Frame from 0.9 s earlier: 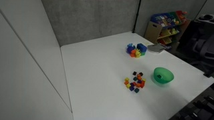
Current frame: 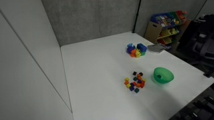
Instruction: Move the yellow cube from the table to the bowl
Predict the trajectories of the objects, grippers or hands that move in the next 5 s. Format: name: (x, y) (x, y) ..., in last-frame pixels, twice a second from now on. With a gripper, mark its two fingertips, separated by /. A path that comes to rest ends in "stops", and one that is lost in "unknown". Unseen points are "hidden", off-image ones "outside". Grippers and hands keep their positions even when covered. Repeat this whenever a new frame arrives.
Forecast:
gripper: outside/(201, 43) (182, 49)/(171, 53) (159, 59)/(149, 62) (152, 61)/(142, 64) (150, 66)/(141, 69) (144, 72)/(135, 75) (139, 74)/(130, 77) (136, 75)/(127, 79) (134, 76)/(125, 79) (132, 78)/(124, 80) (128, 79)/(126, 80)

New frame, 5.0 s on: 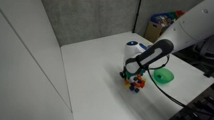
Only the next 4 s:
yellow cube: (127, 79) (127, 74) (135, 67) (151, 66) (166, 69) (162, 78) stops
gripper: (128, 79)/(126, 80) (128, 74)/(125, 75) (137, 68)/(134, 68) (154, 66)/(150, 67) (171, 68)/(167, 68) (179, 69)/(170, 70) (179, 68)/(167, 69) (183, 58)/(172, 60) (188, 45)/(177, 47)

